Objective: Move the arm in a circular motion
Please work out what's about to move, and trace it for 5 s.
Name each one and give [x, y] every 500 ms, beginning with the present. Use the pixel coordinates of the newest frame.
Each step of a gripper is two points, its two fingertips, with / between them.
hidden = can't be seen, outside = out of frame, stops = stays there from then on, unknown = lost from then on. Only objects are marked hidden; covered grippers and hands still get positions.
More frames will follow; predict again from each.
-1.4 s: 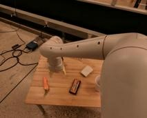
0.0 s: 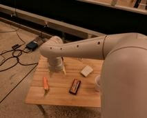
robot's right gripper: [51, 78]/[65, 76] [51, 78]/[65, 76] [49, 81]/[64, 79] [53, 88]/[68, 85] [68, 82]/[82, 83] [74, 69]/[88, 70] [65, 63]/[79, 62] [52, 68]/[65, 64] [44, 80]/[57, 74] [50, 90]/[64, 84] [66, 90]/[80, 87]

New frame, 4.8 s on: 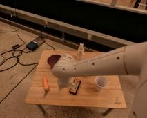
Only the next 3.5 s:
robot's right gripper: [59, 92]/[73, 88] [74, 83]/[89, 81] [76, 68]/[89, 68] [63, 64]/[76, 62] [50, 72]/[62, 67] [46, 84]/[58, 78] [58, 90]/[71, 86] [64, 88]/[77, 85]

